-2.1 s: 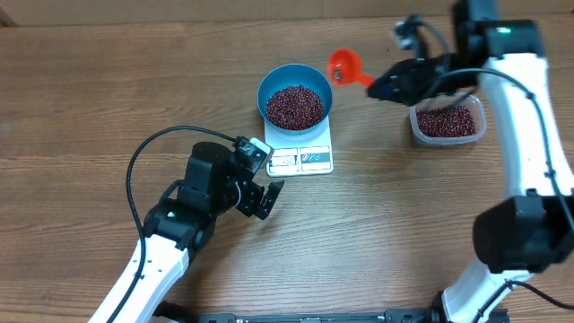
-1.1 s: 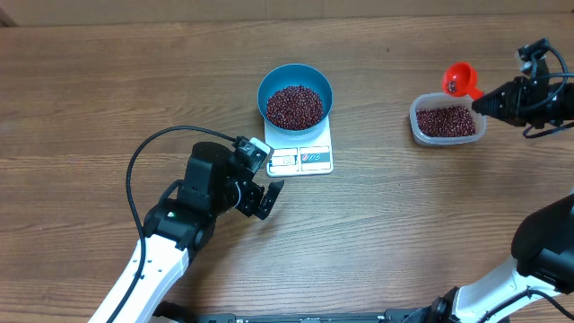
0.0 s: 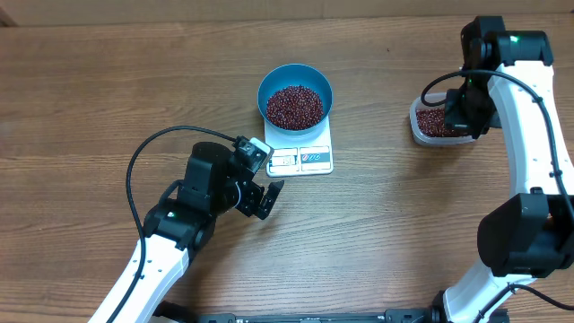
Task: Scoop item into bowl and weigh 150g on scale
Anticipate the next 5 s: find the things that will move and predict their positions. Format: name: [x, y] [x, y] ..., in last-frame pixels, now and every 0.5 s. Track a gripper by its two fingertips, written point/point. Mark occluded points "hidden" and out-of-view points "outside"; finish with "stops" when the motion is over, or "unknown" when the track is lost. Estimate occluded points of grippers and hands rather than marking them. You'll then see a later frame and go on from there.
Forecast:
red scoop with blue handle: hidden hidden [496, 80] [477, 100] [453, 123] [446, 127] stops
robot's right gripper: [466, 132]/[466, 132] [455, 125]/[456, 125] [498, 105]/[498, 105] [461, 122]/[461, 122] [450, 134]/[451, 140] [448, 121]/[453, 146] [457, 118]/[474, 149] [456, 145]/[485, 175] [458, 145]/[494, 166] [428, 160]/[480, 153] [409, 172]/[459, 158]

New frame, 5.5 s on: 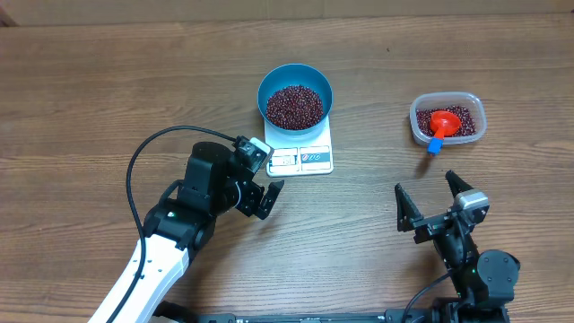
robot's left gripper: [245, 159]/[281, 185] [245, 159]/[281, 185] [245, 159]/[281, 185] [245, 159]/[281, 185] [240, 158]/[277, 183] [179, 118]/[231, 138] [148, 144]/[206, 159] [156, 165]/[211, 179] [167, 182]/[216, 196] stops

